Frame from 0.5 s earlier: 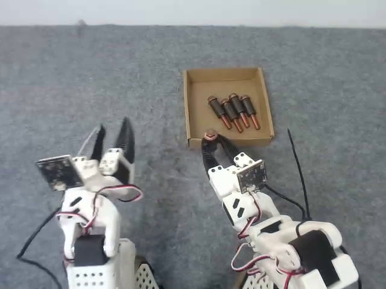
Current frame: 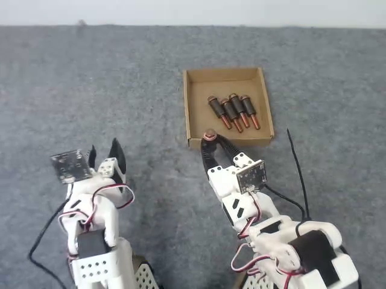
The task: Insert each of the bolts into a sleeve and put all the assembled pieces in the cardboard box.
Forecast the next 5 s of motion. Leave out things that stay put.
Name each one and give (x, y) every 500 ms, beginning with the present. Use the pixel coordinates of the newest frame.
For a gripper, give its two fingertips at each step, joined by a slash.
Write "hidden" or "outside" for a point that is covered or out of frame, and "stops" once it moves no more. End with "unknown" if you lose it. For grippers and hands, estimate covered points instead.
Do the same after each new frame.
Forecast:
copper bolt in black sleeve: (210, 138) (221, 134) (231, 130) (242, 126) (250, 127) (252, 131) hidden hidden hidden hidden (257, 107)
left gripper: (93, 144)/(115, 138) (95, 155)/(113, 150) (97, 166)/(112, 162) (98, 172)/(112, 169) (98, 173)/(112, 170) (98, 175)/(111, 173) stops
right gripper: (204, 139)/(217, 135) (215, 135)/(228, 132) (225, 132)/(239, 129) (236, 127)/(250, 126) (244, 127)/(258, 125) (245, 127)/(258, 125) (245, 118)/(258, 115) (245, 109)/(257, 106) (246, 103)/(258, 101) (249, 104)/(262, 102) (255, 116)/(267, 114)

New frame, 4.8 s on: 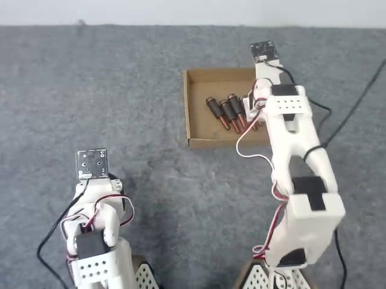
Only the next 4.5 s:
left gripper: (97, 177)/(110, 175) (97, 177)/(110, 175) (97, 177)/(110, 175) (97, 177)/(110, 175) (97, 177)/(110, 175) (97, 177)/(110, 175) (97, 177)/(110, 175) (99, 181)/(111, 179) (100, 187)/(113, 185) (101, 190)/(113, 189)
right gripper: (252, 105)/(264, 103) (259, 132)/(271, 131) (267, 160)/(279, 159) (274, 187)/(286, 187) (272, 194)/(284, 193) (270, 200)/(282, 199) stops

